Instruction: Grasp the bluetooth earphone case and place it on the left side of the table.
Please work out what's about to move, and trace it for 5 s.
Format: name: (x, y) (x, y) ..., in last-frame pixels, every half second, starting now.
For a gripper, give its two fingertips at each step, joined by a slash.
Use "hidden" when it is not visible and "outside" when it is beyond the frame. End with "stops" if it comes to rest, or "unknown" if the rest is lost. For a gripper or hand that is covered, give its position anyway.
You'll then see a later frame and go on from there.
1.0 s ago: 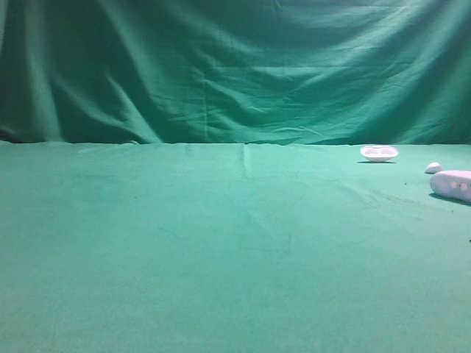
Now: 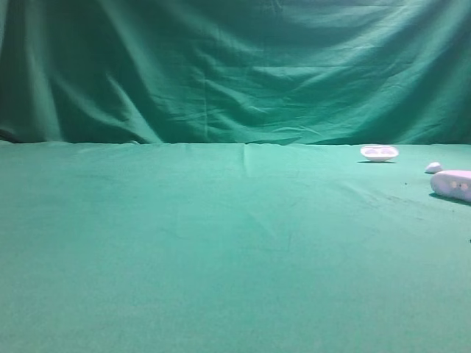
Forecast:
white earphone case: (458, 186) (458, 186) (458, 186) (458, 186) (458, 186) (460, 186) (407, 140) (275, 97) (157, 142) (72, 175) (72, 175)
black robot gripper: outside outside outside outside (455, 159)/(470, 155) (448, 195)/(470, 189) (394, 148)/(420, 140) (250, 102)/(300, 94) (126, 149)/(192, 141) (39, 164)/(110, 158) (29, 40)/(99, 39)

